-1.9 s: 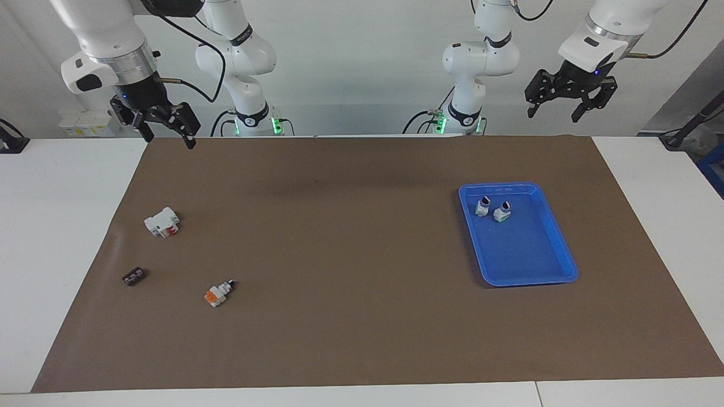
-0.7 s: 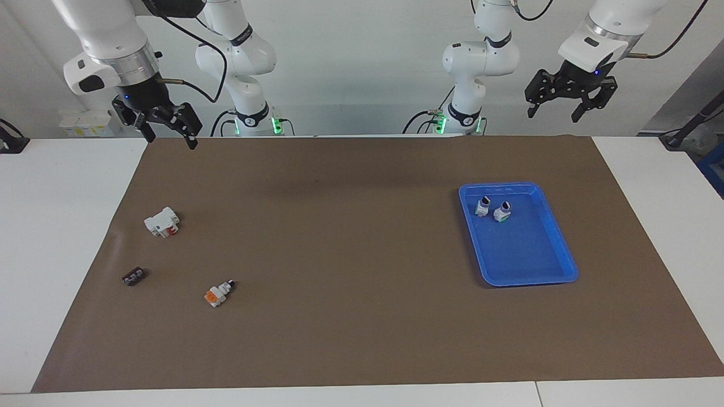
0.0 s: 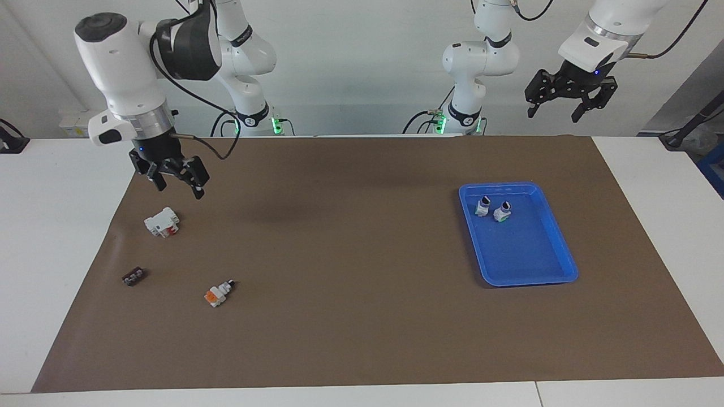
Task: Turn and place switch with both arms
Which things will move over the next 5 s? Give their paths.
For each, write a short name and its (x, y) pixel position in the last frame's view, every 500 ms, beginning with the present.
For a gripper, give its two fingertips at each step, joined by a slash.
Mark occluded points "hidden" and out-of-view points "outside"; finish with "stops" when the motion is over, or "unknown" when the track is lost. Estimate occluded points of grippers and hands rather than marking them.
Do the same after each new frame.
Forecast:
white and orange rotary switch: (218, 294) (218, 294) (218, 294) (218, 294) (218, 294) (215, 292) (231, 280) (278, 245) (335, 195) (376, 164) (410, 151)
robot's right gripper: (164, 190)/(199, 198) (179, 247)/(211, 255) (185, 272)/(214, 282) (191, 285)/(216, 297) (202, 287)/(224, 301) (207, 293)/(220, 301) (227, 284)/(236, 291) (271, 246)/(277, 255) (338, 192)/(342, 203) (377, 159)/(379, 172) (416, 147)/(419, 159)

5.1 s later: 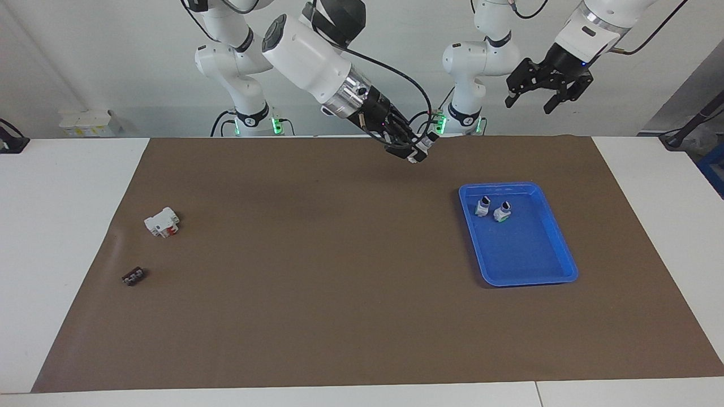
robot's left gripper: (510, 104)/(546, 109) (490, 102)/(511, 96) (481, 120)/(477, 108) (456, 134)/(449, 121) (441, 139)/(434, 124) (438, 139)/(432, 126) (439, 142)/(432, 130) (430, 146)/(424, 135) (431, 145)/(426, 137) (430, 143)/(427, 139) (428, 144)/(430, 143)

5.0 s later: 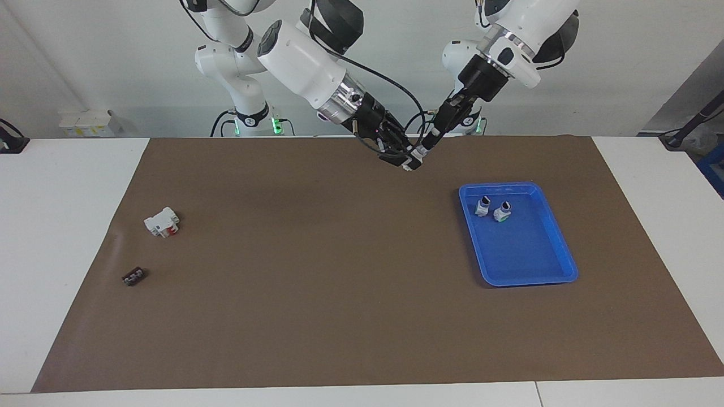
white and orange rotary switch: (415, 156) (416, 155) (417, 155) (418, 154) (424, 155) (433, 160) (468, 175) (501, 202) (504, 221) (491, 226) (484, 226)
robot's left gripper: (428, 144)/(430, 143) (429, 143)/(432, 144) (428, 141)/(433, 144) (429, 140)/(433, 143) (431, 138)/(434, 141) (438, 141)/(441, 144) (471, 158)/(474, 161) (519, 188)/(523, 191) (513, 216)/(517, 218) (502, 209)/(514, 219) (503, 187)/(535, 202)
robot's right gripper: (416, 155)/(418, 166) (417, 154)/(419, 165) (417, 154)/(419, 165) (418, 153)/(420, 164) (419, 151)/(422, 163) (408, 146)/(413, 167) (356, 163)/(376, 174) (295, 174)/(327, 180) (235, 170)/(274, 174) (148, 146)/(191, 146) (153, 138)/(195, 140)

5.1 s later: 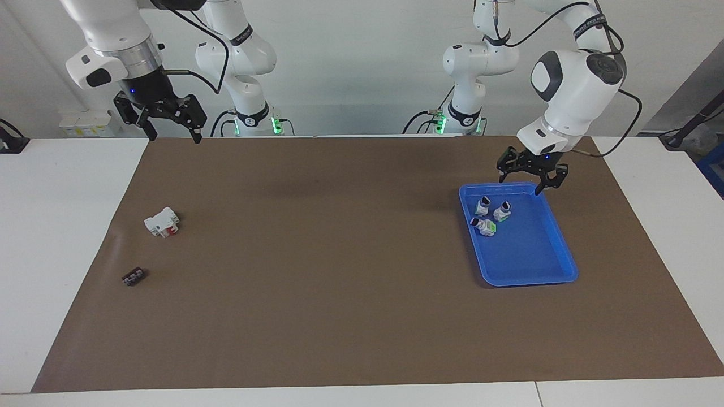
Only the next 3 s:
robot's left gripper: (503, 180)/(537, 191) (527, 155)/(565, 159) (553, 131)/(597, 135) (549, 122)/(593, 126) (546, 120)/(589, 124) (545, 122)/(587, 127) (538, 138)/(579, 142)

